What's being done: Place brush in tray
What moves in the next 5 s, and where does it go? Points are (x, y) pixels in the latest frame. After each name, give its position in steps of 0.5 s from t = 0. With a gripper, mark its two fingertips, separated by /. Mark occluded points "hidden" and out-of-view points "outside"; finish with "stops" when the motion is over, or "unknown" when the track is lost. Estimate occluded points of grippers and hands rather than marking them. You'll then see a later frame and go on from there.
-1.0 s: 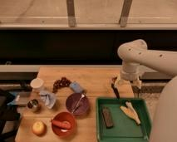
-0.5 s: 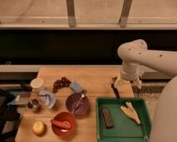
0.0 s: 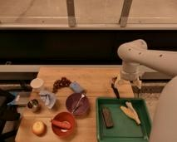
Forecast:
robot's right gripper: (119, 87)/(140, 88) (119, 87)/(140, 88) (119, 87)/(140, 88) (118, 86)/(139, 86) (108, 87)/(127, 84) (108, 87)/(127, 85) (112, 88)/(130, 87) (114, 88)/(131, 87) (113, 89)/(130, 88) (109, 89)/(125, 89) (109, 89)/(120, 88)

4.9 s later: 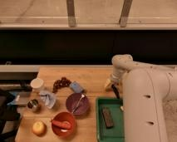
black-handled brush: (115, 88) (116, 89) (116, 86) (119, 86) (122, 90) (127, 98) (126, 106) (127, 109) (127, 112) (125, 116) (119, 127)
robot's right gripper: (108, 88)/(121, 88) (113, 88)/(118, 88) (115, 86)/(116, 86) (116, 84)/(117, 84) (119, 88)/(120, 88) (125, 95)/(126, 95) (122, 103)/(123, 103) (121, 108)/(123, 108) (117, 112)/(126, 111) (115, 112)/(128, 111) (115, 112)/(128, 111)

